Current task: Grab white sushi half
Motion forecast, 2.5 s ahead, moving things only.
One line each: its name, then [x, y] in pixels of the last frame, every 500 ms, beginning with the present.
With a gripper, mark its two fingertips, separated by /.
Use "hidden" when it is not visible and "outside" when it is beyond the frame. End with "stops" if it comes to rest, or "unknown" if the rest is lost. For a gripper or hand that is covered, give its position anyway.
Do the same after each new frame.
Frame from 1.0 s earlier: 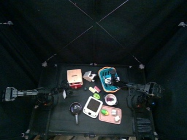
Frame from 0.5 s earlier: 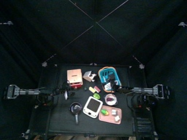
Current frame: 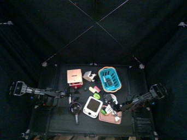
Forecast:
robot's left gripper: [82, 93]/[81, 99] [86, 96]/[86, 102] [89, 97]/[89, 104] stops
robot's right gripper: [102, 107]/[106, 103] [110, 120]/[116, 116] [113, 121]/[119, 117] [114, 121]/[120, 118] [114, 120]/[119, 117] [114, 119]/[119, 117]

